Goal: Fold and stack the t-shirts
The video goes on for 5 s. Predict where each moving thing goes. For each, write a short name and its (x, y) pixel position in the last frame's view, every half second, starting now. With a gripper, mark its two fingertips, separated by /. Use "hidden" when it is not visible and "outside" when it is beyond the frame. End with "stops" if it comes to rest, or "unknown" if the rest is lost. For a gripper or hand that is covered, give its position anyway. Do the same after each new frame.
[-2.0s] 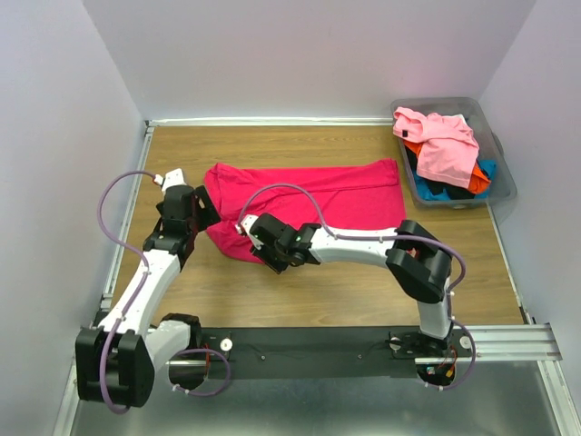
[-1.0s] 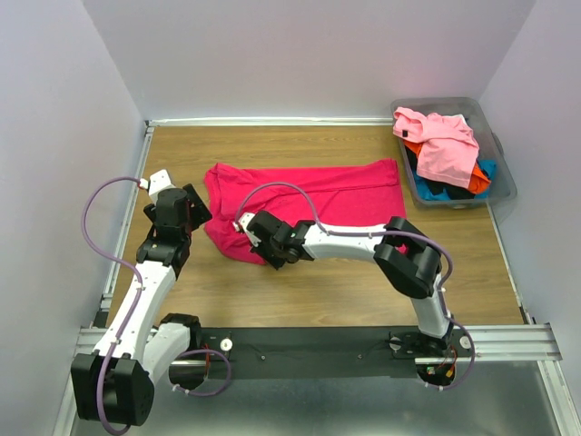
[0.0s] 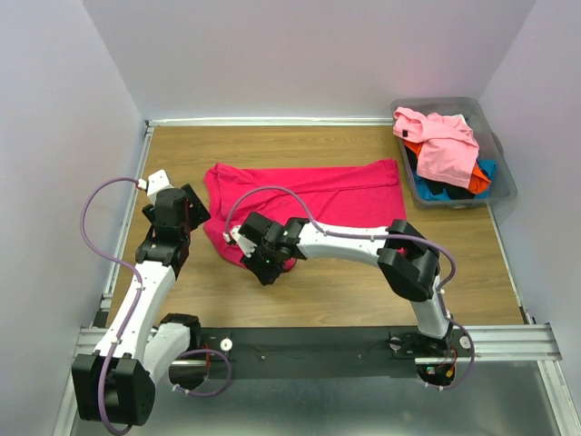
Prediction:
robot's left gripper: (174, 220)/(199, 205) (174, 220)/(199, 205) (174, 220)/(199, 205) (173, 220)/(198, 205) (176, 219)/(200, 204) (219, 227)/(237, 219) (250, 255)/(269, 249) (270, 272)/(295, 268) (275, 281)/(294, 281) (278, 277)/(278, 277) (267, 252)/(267, 252)
robot's right gripper: (262, 284)/(266, 277) (272, 276)/(276, 266) (270, 277)/(270, 277) (249, 291)/(254, 279) (276, 272)/(283, 264) (283, 270)/(292, 264) (322, 242)/(333, 240) (361, 240)/(373, 243) (369, 237)/(381, 241) stops

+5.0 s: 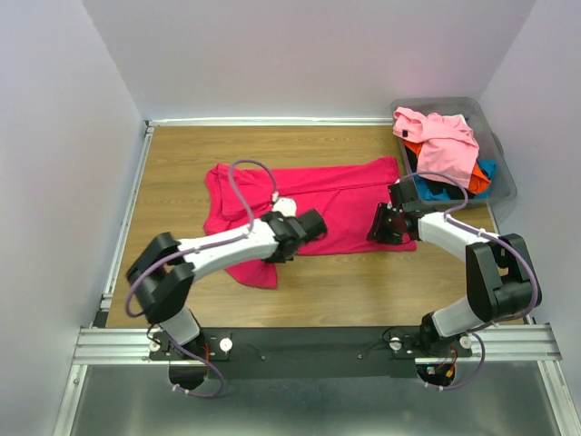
robot's left gripper: (270, 256)/(270, 256) (236, 227)/(261, 227) (252, 239)/(280, 236) (255, 267)/(266, 252) (253, 267)/(260, 254) (258, 254)/(258, 254) (251, 266)/(251, 266) (249, 273)/(249, 273) (244, 269)/(251, 262) stops
robot's right gripper: (368, 237)/(379, 240) (365, 238)/(376, 241) (334, 225)/(345, 224) (329, 228)/(339, 227) (328, 228)/(339, 227) (324, 229)/(334, 227) (295, 244)/(303, 240) (274, 260)/(280, 256) (262, 249)/(268, 246) stops

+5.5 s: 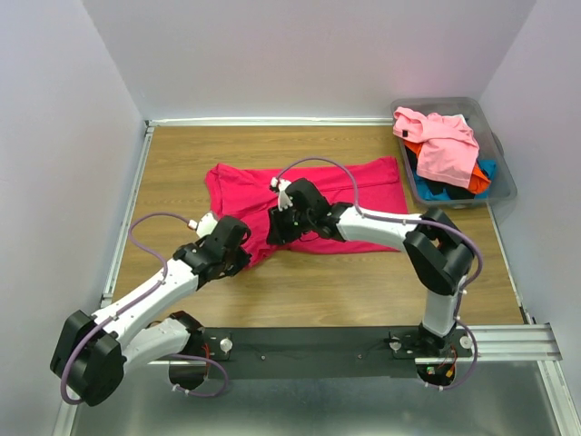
red t-shirt: (304, 212) (304, 212) (304, 212) (304, 212) (304, 212) (304, 213) (306, 219) (308, 223) stops
robot's left gripper: (247, 260)/(247, 260) (245, 258)/(245, 258) (245, 258)/(245, 258) (245, 258)/(245, 258) (242, 258)/(242, 258) (250, 264)/(250, 264) (255, 285)/(256, 284) (252, 281)/(270, 272) (249, 259)/(256, 255) (240, 257)/(248, 253) (236, 248)/(243, 245)
robot's right gripper: (266, 242)/(273, 238) (277, 252)/(283, 247) (265, 256)/(271, 250) (262, 254)/(269, 247) (269, 250)/(269, 250) (283, 257)/(283, 257) (301, 273)/(301, 273) (318, 283)/(320, 281) (309, 278)/(314, 272) (282, 292)/(286, 286) (283, 298)/(287, 291)

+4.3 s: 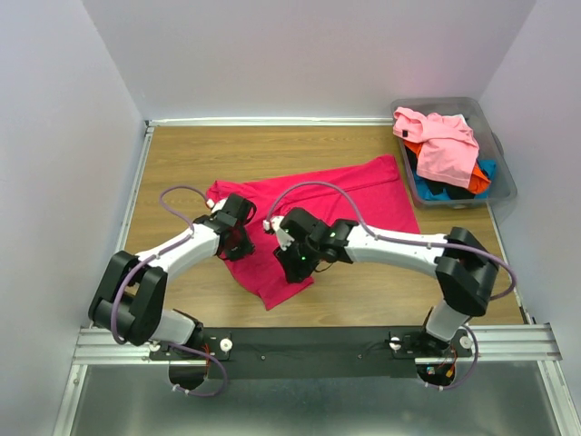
red t-shirt: (308, 223) (308, 223) (308, 224) (303, 224) (298, 224) (297, 226) (295, 235) (294, 240) (292, 241) (286, 244) (281, 247)
robot's left gripper: (242, 256)/(250, 252) (239, 253)/(246, 250) (231, 244)/(239, 241) (219, 252)/(227, 248) (198, 244)/(218, 232) (193, 247)/(207, 238) (188, 246)/(201, 237) (198, 183)/(209, 175) (213, 204)/(220, 200) (188, 218)/(196, 210) (175, 216)/(195, 199)
robot's right gripper: (287, 281)/(292, 275) (283, 296)/(287, 290) (283, 304)/(287, 298) (283, 292)/(292, 280) (340, 226)/(356, 224) (348, 240)/(364, 241) (351, 239)/(369, 241) (364, 206)/(381, 209) (360, 208)/(377, 211) (349, 209)/(365, 212) (368, 194)/(382, 199)

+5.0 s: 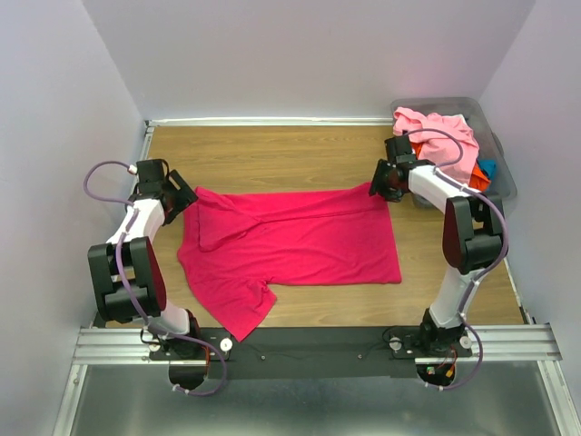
robot's left gripper: (175, 216)/(194, 199) (178, 217)/(197, 202) (179, 219)/(198, 205) (181, 222)/(199, 209) (181, 222)/(199, 209) (182, 223)/(199, 211) (190, 226)/(202, 218) (192, 200)/(204, 191) (202, 197)/(202, 197) (197, 193)/(197, 193) (194, 215)/(194, 215)
robot's right gripper: (370, 194)/(384, 199) (375, 195)/(386, 199) (375, 202)/(385, 205) (375, 202)/(387, 206) (379, 203)/(384, 205) (384, 204)/(384, 204) (383, 204)/(383, 204) (383, 204)/(383, 204) (383, 204)/(383, 204) (385, 199)/(385, 199) (389, 211)/(389, 211)

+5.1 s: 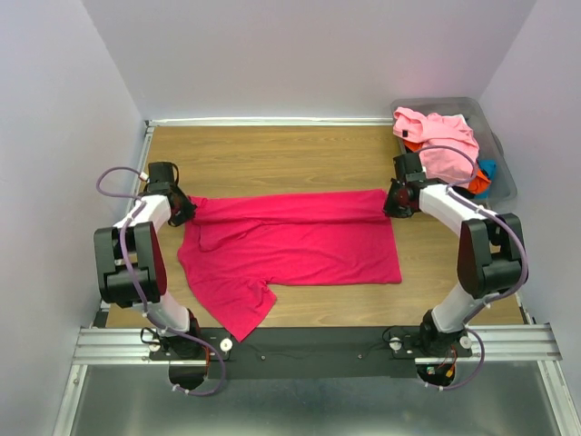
robot's left gripper: (193, 216)/(193, 216) (190, 218)/(196, 213) (184, 202)/(194, 194) (191, 199)/(193, 197) (184, 199)/(185, 198) (170, 202)/(188, 188) (201, 200)/(220, 194) (240, 234)/(251, 233) (241, 224)/(252, 224) (225, 226)/(238, 224) (190, 232)/(202, 226)
robot's right gripper: (388, 214)/(388, 214) (384, 216)/(392, 219) (380, 187)/(390, 191) (380, 194)/(387, 196) (386, 186)/(386, 186) (379, 181)/(391, 184) (331, 180)/(345, 179) (329, 190)/(342, 189) (330, 196)/(344, 195) (322, 197)/(334, 196) (305, 204)/(317, 202)

